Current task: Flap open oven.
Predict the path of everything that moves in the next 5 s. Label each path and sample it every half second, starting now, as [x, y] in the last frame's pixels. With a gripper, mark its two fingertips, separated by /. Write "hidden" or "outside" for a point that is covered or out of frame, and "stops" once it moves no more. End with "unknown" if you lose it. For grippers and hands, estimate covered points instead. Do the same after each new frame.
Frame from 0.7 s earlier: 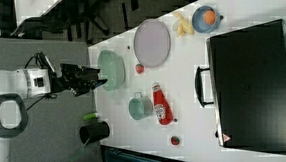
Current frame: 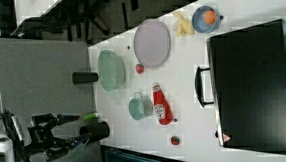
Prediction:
oven door with black handle: [211, 88] [211, 88] [211, 88] [211, 88] [211, 88] [211, 88] [210, 87] [208, 86] [206, 85] [203, 85] [202, 85]
black robot gripper: [80, 117]/[90, 135] [103, 117]/[109, 126] [129, 110]/[132, 114] [156, 100]/[161, 102] [181, 94]/[185, 95] [204, 89]/[209, 88] [203, 87]/[207, 86] [201, 85]/[206, 85] [197, 88]/[201, 87] [193, 91]/[196, 90] [188, 89]/[190, 88]

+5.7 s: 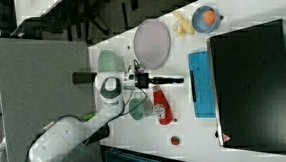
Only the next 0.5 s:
black robot gripper: [181, 81]/[184, 81] [156, 74]/[158, 76]

